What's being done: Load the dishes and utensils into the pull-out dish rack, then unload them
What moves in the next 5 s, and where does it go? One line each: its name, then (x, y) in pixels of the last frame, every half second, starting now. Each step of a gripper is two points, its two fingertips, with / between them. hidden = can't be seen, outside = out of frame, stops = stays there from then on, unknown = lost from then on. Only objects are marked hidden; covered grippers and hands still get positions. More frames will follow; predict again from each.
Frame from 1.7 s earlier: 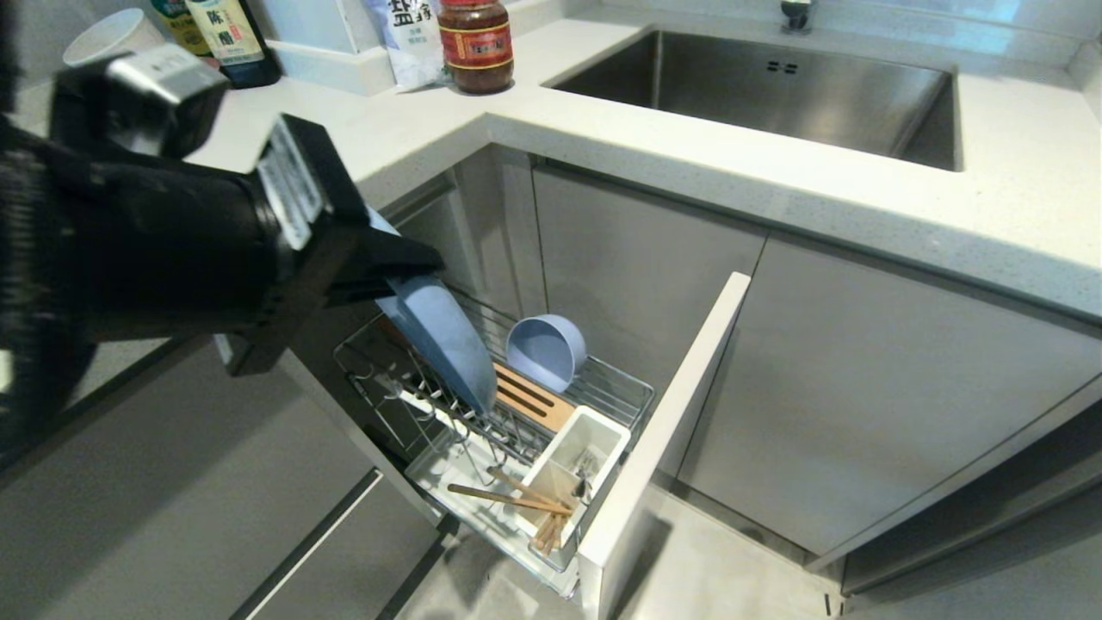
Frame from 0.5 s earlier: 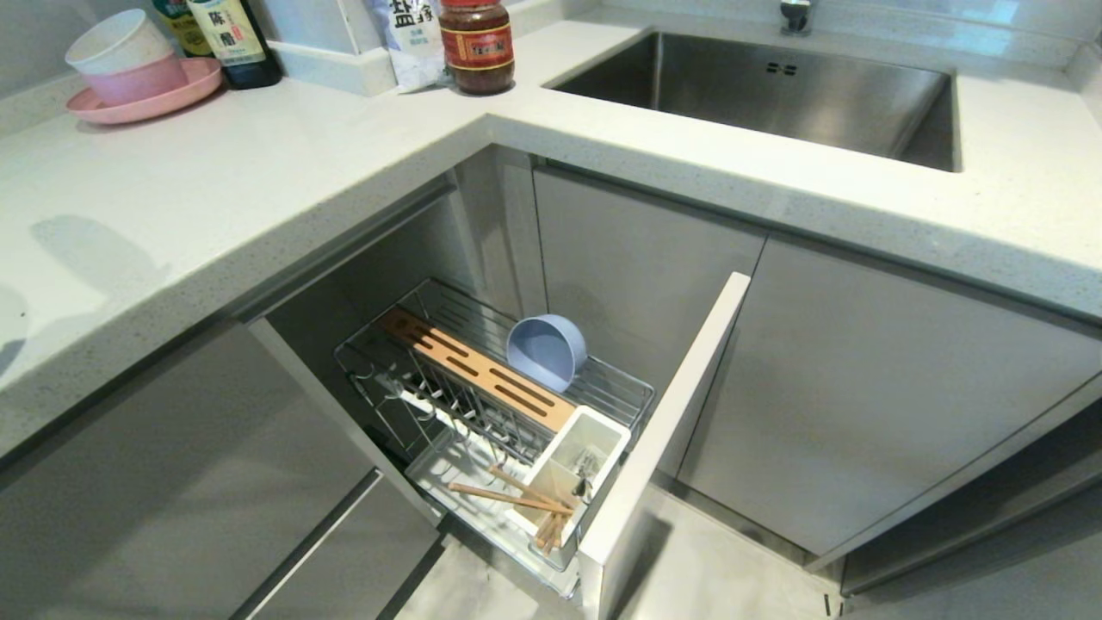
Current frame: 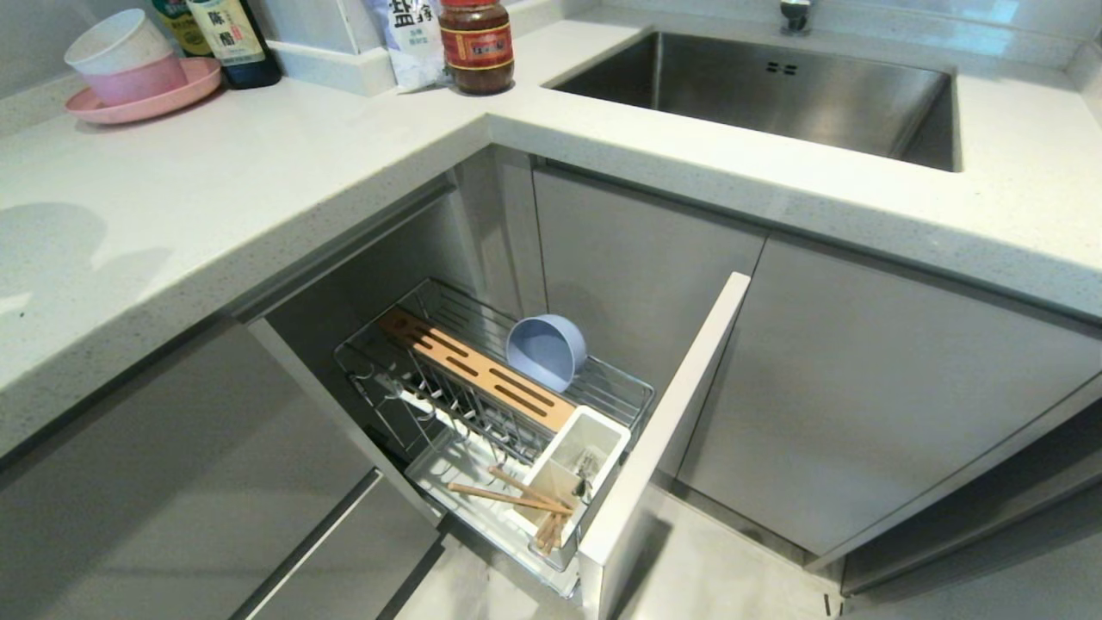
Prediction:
blue plate: hidden hidden hidden hidden (56, 190) (87, 189) (93, 191) stops
robot's left gripper: outside outside (29, 206)/(38, 209) (98, 224)/(106, 227) (94, 223)/(139, 241) (57, 197)/(167, 240) (23, 153)/(153, 153) (113, 113)/(115, 112) (373, 238)/(374, 236) (486, 327)/(487, 326) (516, 367)/(537, 353)

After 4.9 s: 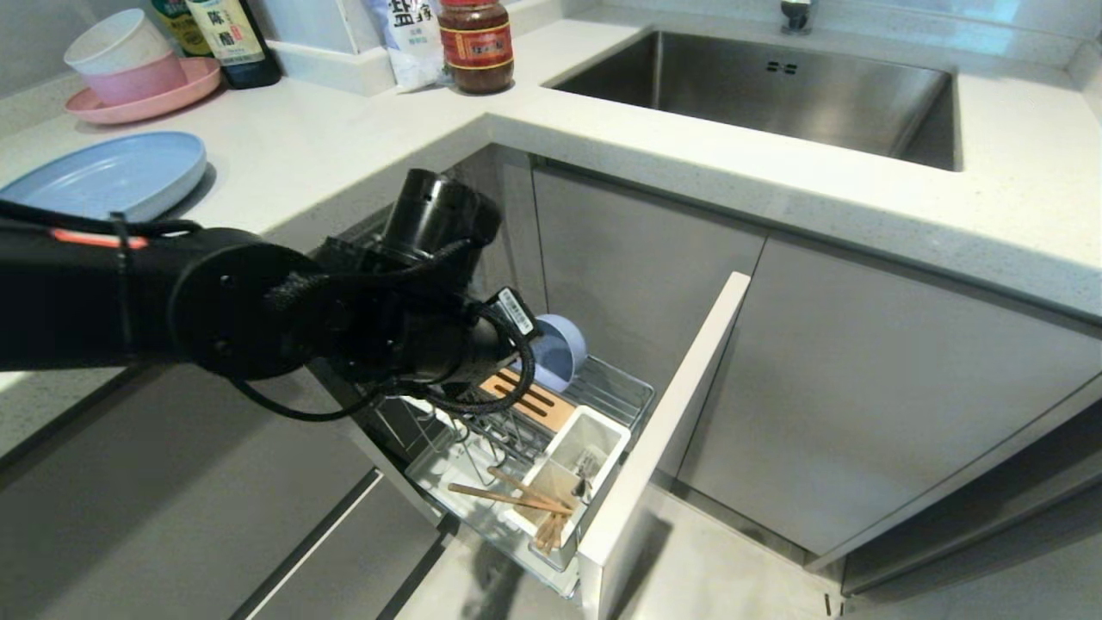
robot's left gripper: (516, 361)/(522, 357) (520, 369)/(564, 337) (530, 372)/(586, 334) (534, 364)/(594, 325) (541, 360)/(587, 330) (565, 343)/(566, 343) (567, 338)/(568, 338) (561, 315)/(561, 314) (539, 338)/(565, 321) (526, 348)/(575, 315) (527, 349)/(582, 312)

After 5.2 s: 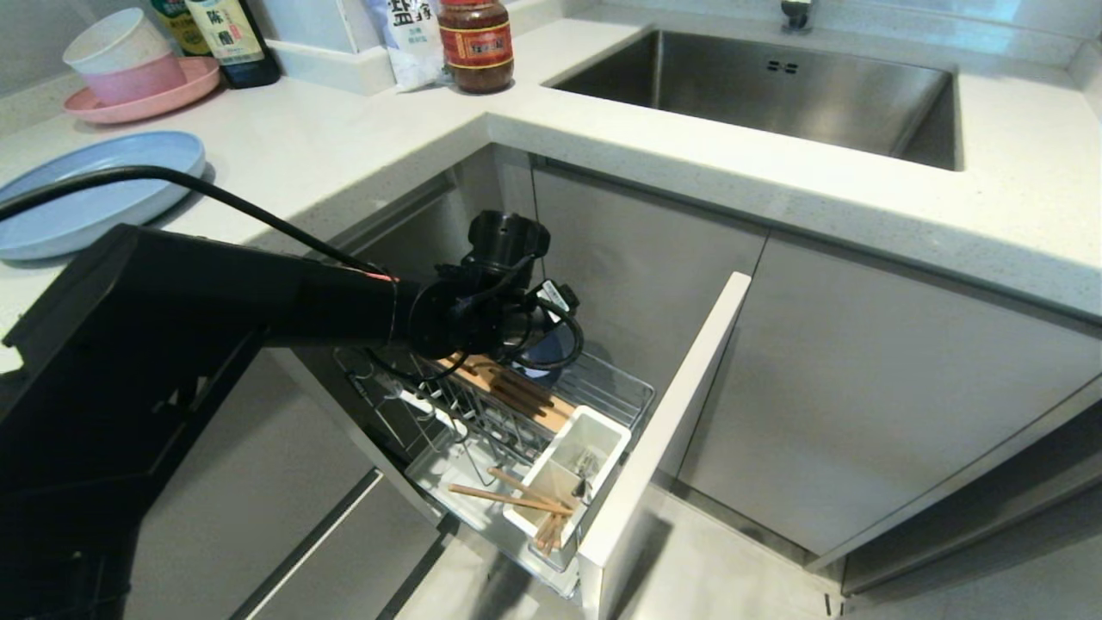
blue bowl: (537, 346) (539, 346) (541, 344) (537, 336) (517, 325) (510, 305) (415, 231) (237, 113) (55, 40) (3, 84) (17, 159)
robot's left gripper: (526, 347)/(582, 310) (533, 342)/(577, 314) (557, 329)/(558, 328) (557, 328)/(559, 327) (553, 308)/(554, 307) (549, 287)/(550, 286) (539, 213)/(541, 212) (345, 24)/(346, 22) outside outside (78, 120)/(80, 119)

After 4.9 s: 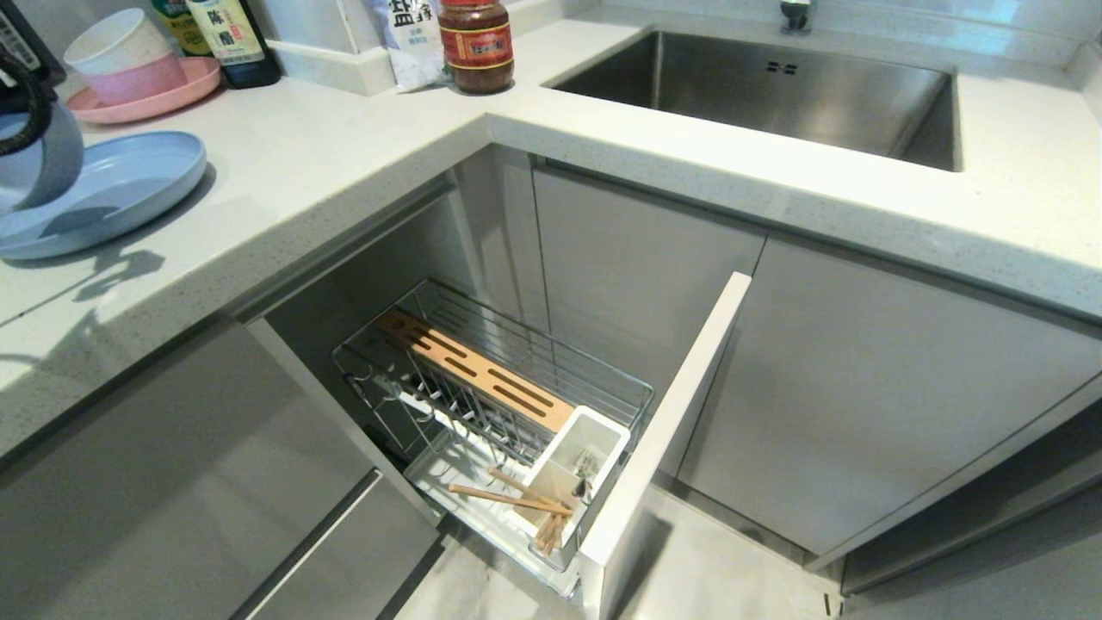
blue bowl: (10, 155) (34, 172) (51, 180) (60, 183) (60, 183) (60, 183) (60, 183) hidden (60, 183) stops
robot's left gripper: (56, 102)/(58, 101) (111, 144)/(113, 143) (120, 153)/(122, 153) (75, 166)/(150, 144) (4, 123)/(114, 75) outside outside (415, 265)/(417, 265) (458, 394)/(460, 394) (494, 444)/(496, 444) (492, 453)/(521, 451)

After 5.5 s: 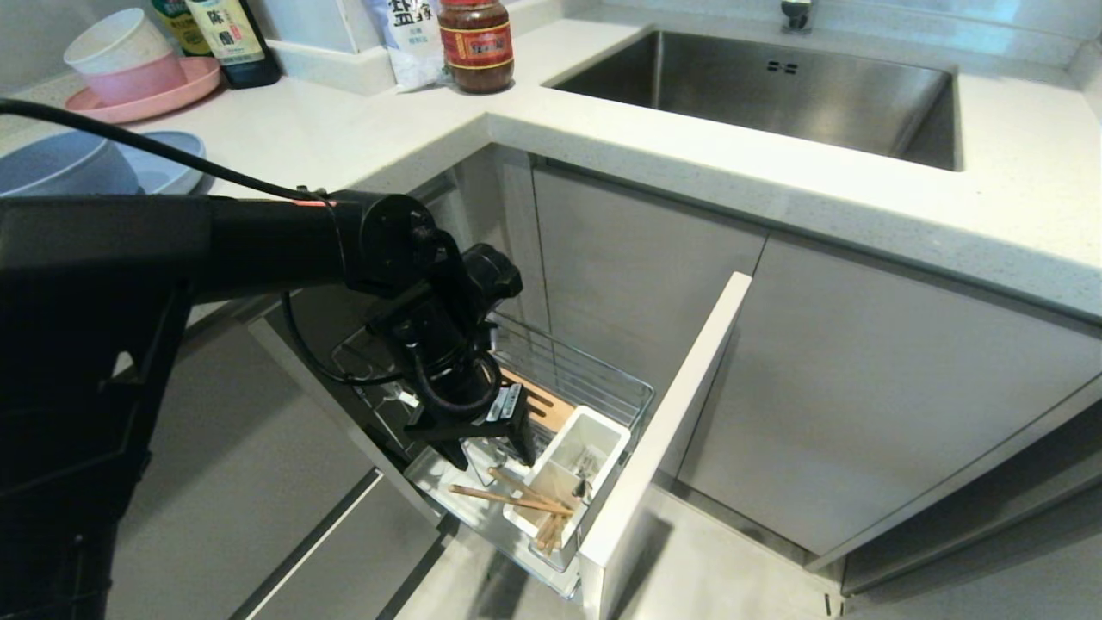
robot's left gripper: (468, 471)/(532, 471) (460, 496)/(536, 503) (467, 500)/(547, 506) (465, 509)/(547, 517) (464, 498)/(544, 507) (476, 488)/(553, 496) (473, 494)/(552, 503) (469, 501)/(548, 514) (471, 500)/(550, 513) (479, 497)/(556, 508) (508, 501)/(527, 504)

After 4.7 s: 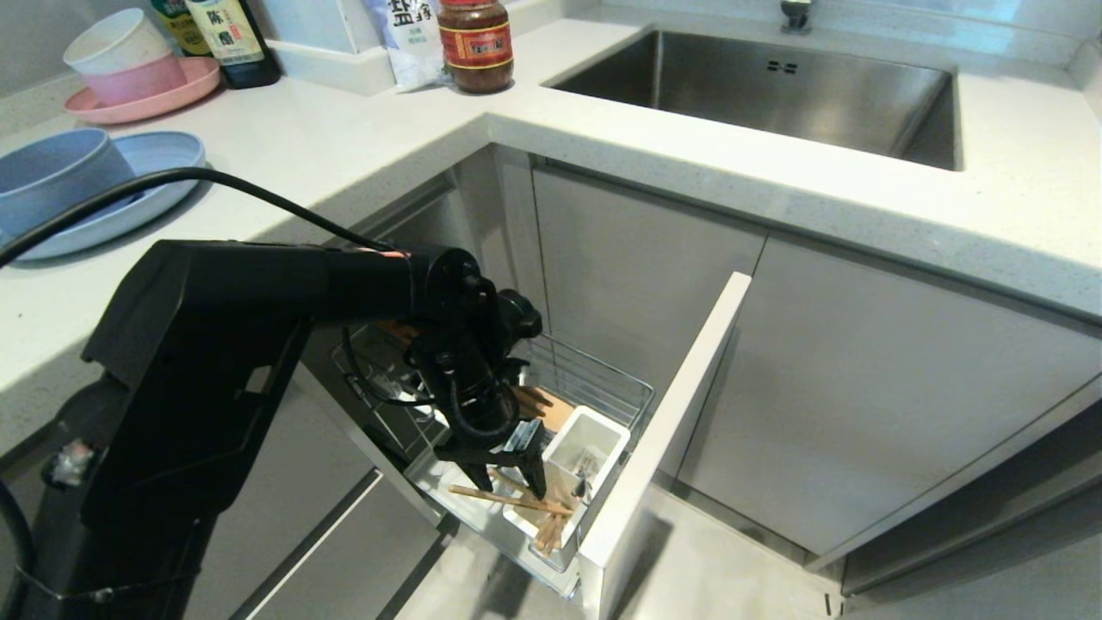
wooden chopstick: (510, 499) (508, 501) (515, 506) (510, 503) (505, 499) (494, 493) (434, 467) (354, 430) (234, 299) (50, 158) hidden
robot's left gripper: (492, 498)/(541, 506) (514, 503)/(522, 504) (517, 510)/(525, 511) (515, 514)/(516, 514) (508, 512)/(510, 513) (481, 508)/(482, 508) (429, 500)/(431, 500) (351, 469)/(352, 469) (245, 316)/(247, 316) (37, 202)/(38, 201) outside

